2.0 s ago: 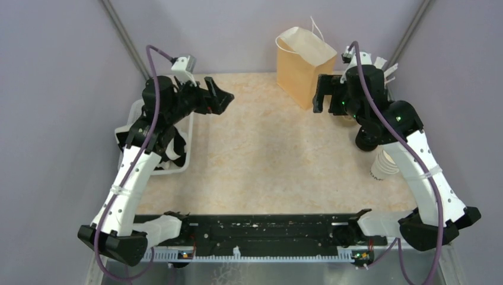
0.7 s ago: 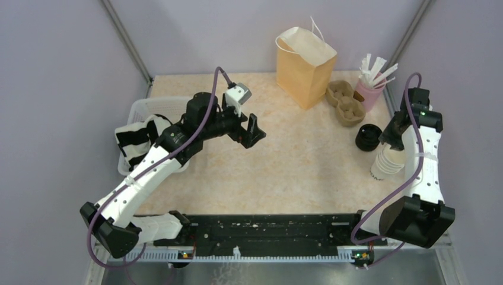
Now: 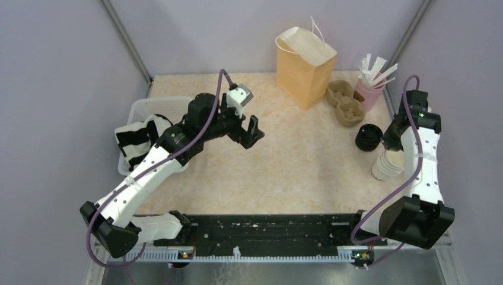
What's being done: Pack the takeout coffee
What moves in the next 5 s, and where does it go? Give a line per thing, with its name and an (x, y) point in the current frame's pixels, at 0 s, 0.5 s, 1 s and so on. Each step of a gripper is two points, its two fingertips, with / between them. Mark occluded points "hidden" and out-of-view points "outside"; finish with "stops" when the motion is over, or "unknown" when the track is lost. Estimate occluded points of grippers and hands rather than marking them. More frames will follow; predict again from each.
white paper cup: (391, 161) (394, 159) (395, 133) (291, 145) (288, 159) (285, 165) stops
robot's left gripper: (246, 118)/(263, 134) (248, 119)/(265, 135) (247, 120)/(265, 135) (237, 113)/(257, 127) (222, 111)/(244, 123) (217, 108)/(241, 118) (218, 108)/(241, 119) (225, 112)/(247, 124) (227, 112)/(249, 125) stops
robot's right gripper: (389, 148)/(389, 148) (395, 145)/(395, 145) (392, 118)/(393, 118) (280, 138)/(280, 138) (277, 158)/(277, 158) (272, 166)/(284, 161) (336, 125)/(349, 128) (358, 132)/(370, 135) (358, 134)/(364, 135) (360, 133)/(364, 134) (362, 132)/(364, 132)

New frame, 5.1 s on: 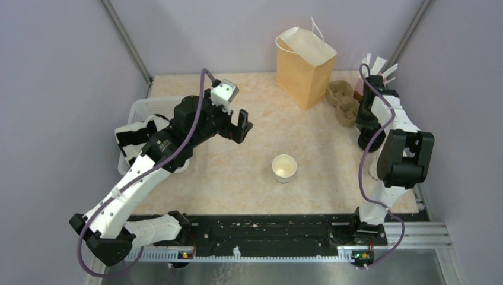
black cup lid: (371, 138) (348, 117) (297, 111) (285, 112) (285, 115) (286, 118) (285, 119) (285, 121) (289, 128) (292, 143) (288, 163)
robot's left gripper: (230, 111)/(252, 124) (239, 113)/(260, 125) (264, 115)/(275, 109) (278, 119)/(281, 108) (280, 123)/(282, 111) (280, 123)/(282, 111) (281, 123)/(284, 112) (281, 124)/(284, 114) (275, 126)/(283, 117) (286, 139)/(302, 139) (280, 156)/(297, 163)
robot's right gripper: (363, 131)/(365, 131) (339, 114)/(340, 115) (291, 102)/(291, 103) (285, 106)/(285, 106) (286, 109)/(286, 110) (286, 111)/(286, 112) (285, 113)/(284, 113) (284, 114)/(283, 115) (288, 110)/(290, 118) (321, 135)/(339, 140) (329, 147)/(349, 151)

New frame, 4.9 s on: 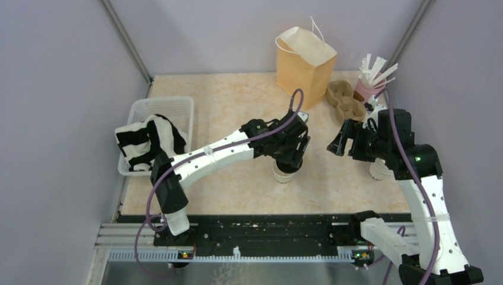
robot's left gripper: (280, 155)/(298, 162) (276, 156)/(293, 164) (276, 159)/(292, 168) (276, 159)/(292, 169) (277, 153)/(298, 165) (252, 157)/(266, 156) (265, 164)/(276, 162) (265, 167)/(275, 164) (266, 167)/(274, 165) (265, 167)/(273, 165) (263, 158)/(274, 156)
robot's right gripper: (329, 147)/(349, 151) (327, 148)/(346, 152) (326, 149)/(345, 152) (325, 149)/(344, 153) (323, 150)/(341, 154) (302, 162)/(311, 166) (294, 163)/(302, 169) (292, 161)/(298, 166) (292, 164)/(296, 170) (291, 163)/(296, 170) (292, 160)/(299, 167)

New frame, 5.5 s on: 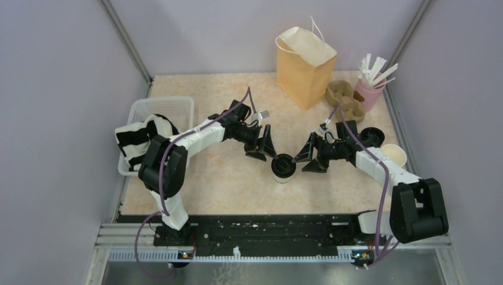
robot's left gripper: (267, 160)/(277, 157) (271, 166)/(280, 164) (271, 170)/(282, 168) (268, 160)/(279, 157) (269, 157)/(279, 154) (270, 158)/(278, 155) (268, 164)/(274, 162) (268, 169)/(272, 167) (263, 169)/(273, 166) (262, 173)/(272, 169) (263, 174)/(271, 171)
robot's right gripper: (292, 161)/(301, 169) (287, 156)/(294, 163) (283, 146)/(291, 154) (291, 159)/(300, 168) (287, 168)/(295, 176) (286, 167)/(293, 174) (286, 169)/(292, 176) (286, 170)/(291, 176) (287, 167)/(295, 176) (286, 168)/(293, 176) (286, 169)/(290, 175)

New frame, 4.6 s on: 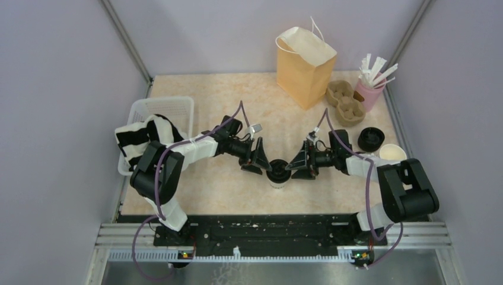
white paper cup: (278, 173) (278, 173) (278, 172) (278, 172) (278, 172) (287, 165) (302, 155) (318, 145) stops
black cup lid: (278, 171) (278, 170) (278, 168) (278, 168) (278, 168) (287, 163) (303, 152) (319, 140) stops
robot's left gripper: (262, 173)/(271, 170) (261, 173)/(271, 170) (260, 162)/(273, 160) (237, 143)/(255, 144) (229, 146)/(248, 146) (229, 146)/(248, 146) (231, 144)/(250, 146) (236, 143)/(253, 148) (240, 142)/(256, 150) stops
robot's right gripper: (286, 169)/(291, 177) (285, 168)/(291, 175) (286, 157)/(300, 164) (270, 162)/(291, 154) (269, 172)/(288, 160) (274, 169)/(289, 160) (318, 140)/(335, 140) (318, 132)/(343, 133) (324, 123)/(349, 126) (368, 127)/(385, 137) (377, 148)/(388, 155)

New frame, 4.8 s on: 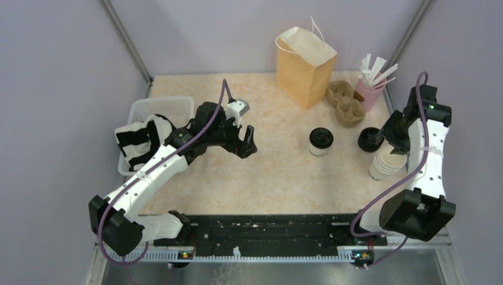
white paper cup: (388, 159) (388, 161) (390, 163) (389, 164) (396, 150) (312, 127) (292, 168) stops
robot's left gripper: (239, 139)/(256, 149) (238, 139)/(255, 150) (239, 140)/(256, 150) (240, 140)/(256, 150) (240, 140)/(257, 151) (226, 130)/(247, 137) (199, 119)/(223, 119) (202, 122)/(226, 122) (218, 118)/(241, 123) (222, 119)/(243, 126) (223, 119)/(244, 127)
robot's right gripper: (379, 144)/(391, 152) (379, 150)/(384, 153) (383, 153)/(383, 153) (382, 153)/(382, 153) (390, 138)/(391, 138) (304, 121)/(304, 121) (282, 171)/(282, 170) (281, 148)/(296, 143) (353, 125)/(370, 131) (357, 132)/(367, 134) (358, 135)/(364, 136)

